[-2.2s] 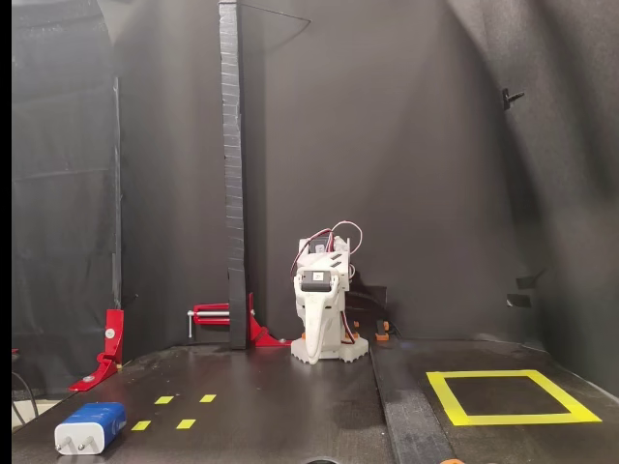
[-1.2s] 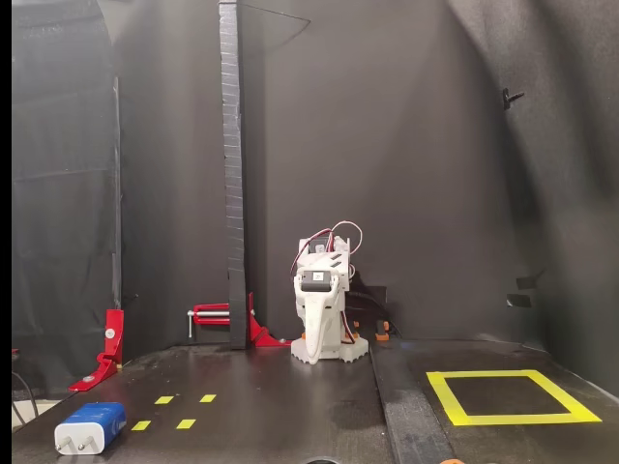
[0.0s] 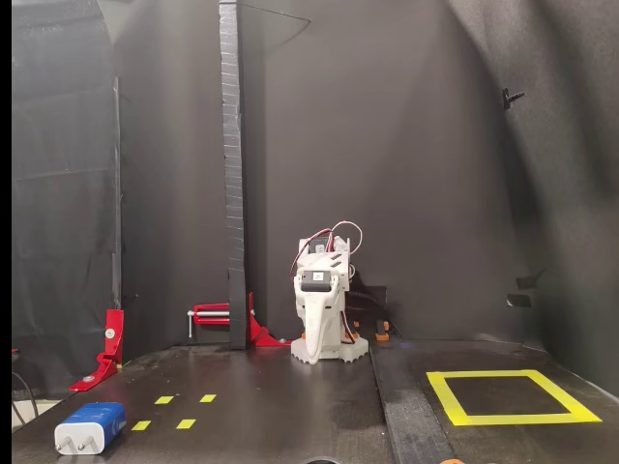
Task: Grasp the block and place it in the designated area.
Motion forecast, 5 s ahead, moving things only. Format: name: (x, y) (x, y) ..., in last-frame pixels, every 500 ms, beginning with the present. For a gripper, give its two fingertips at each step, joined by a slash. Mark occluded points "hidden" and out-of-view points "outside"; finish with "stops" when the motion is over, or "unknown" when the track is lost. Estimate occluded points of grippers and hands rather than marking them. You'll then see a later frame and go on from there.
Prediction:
gripper: (316, 366)/(316, 366) (316, 366)/(316, 366) (314, 351)/(314, 351) (306, 261)/(306, 261) (302, 252)/(302, 252) (243, 264)/(243, 264) (183, 262)/(183, 262) (181, 260)/(181, 260) (152, 247)/(152, 247) (85, 274)/(85, 274) (89, 321)/(89, 321)

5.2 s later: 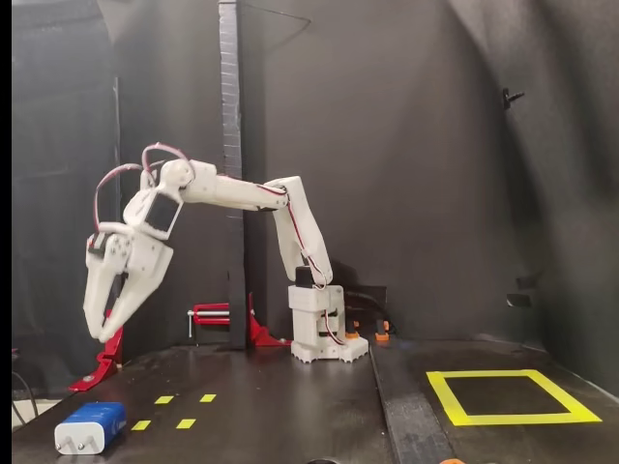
gripper: (98, 339)/(98, 339) (92, 346)/(92, 346) (96, 346)/(96, 346) (88, 344)/(88, 344) (84, 344)/(84, 344) (88, 347)/(107, 351) (78, 345)/(153, 366) (77, 365)/(151, 384) (67, 403)/(141, 422) (59, 428)/(131, 449) (61, 433)/(133, 455)

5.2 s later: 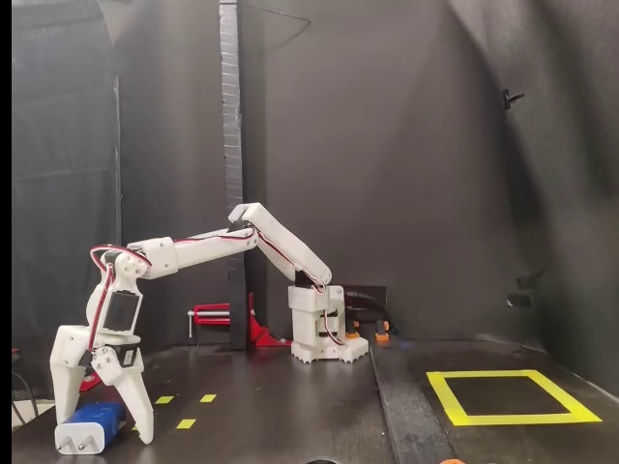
blue and white charger plug: (91, 428) (91, 428) (90, 428) (89, 428) (88, 427) (102, 414) (120, 398) (139, 344) (152, 322) (179, 316) (222, 314)
gripper: (63, 436)/(135, 457) (63, 440)/(136, 461) (60, 443)/(120, 461) (61, 448)/(103, 460) (69, 451)/(110, 462) (70, 449)/(110, 460) (95, 404)/(133, 412) (118, 350)/(156, 358) (127, 331)/(165, 338) (155, 326)/(193, 331) (207, 322)/(246, 326)

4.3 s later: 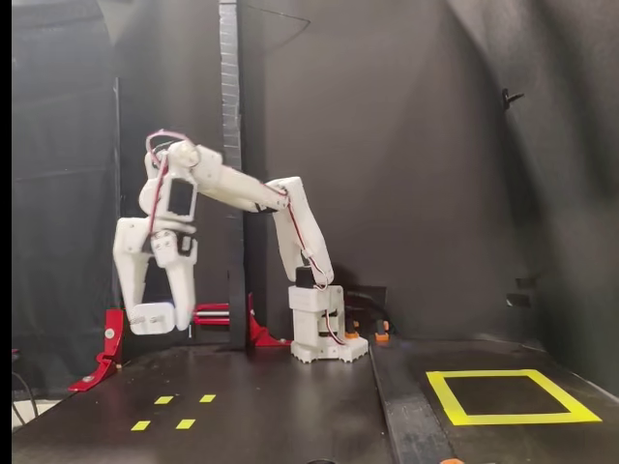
blue and white charger plug: (159, 318) (209, 313) (243, 315) (289, 323) (370, 332) (448, 323) (466, 318) (478, 347) (486, 376) (487, 382) (487, 382)
gripper: (135, 327)/(174, 334) (190, 324)/(229, 328) (225, 327)/(263, 329) (249, 331)/(290, 333) (350, 348)/(394, 347) (429, 336)/(470, 334) (447, 330)/(487, 327) (459, 348)/(500, 348) (466, 386)/(506, 389) (468, 392)/(508, 396) (463, 385)/(535, 393)

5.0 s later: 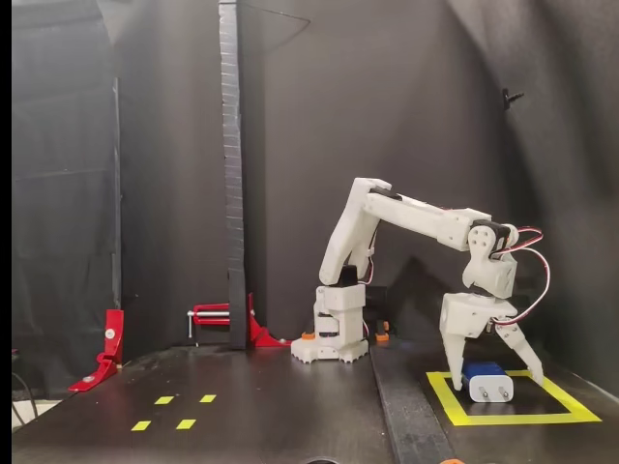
gripper: (463, 385)/(535, 393) (460, 369)/(535, 374) (447, 321)/(520, 319) (445, 321)/(487, 320) (445, 319)/(445, 319) (448, 320)/(448, 320) (439, 320)/(439, 320) (366, 333)/(366, 333) (303, 332)/(303, 332) (294, 295)/(294, 295) (296, 278)/(296, 278)

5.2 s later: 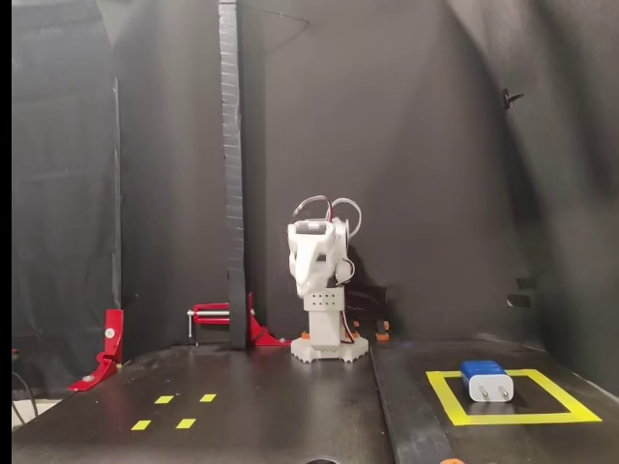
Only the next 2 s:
gripper: (304, 291)/(304, 291) (324, 343)/(324, 343) (328, 366)/(328, 366) stops

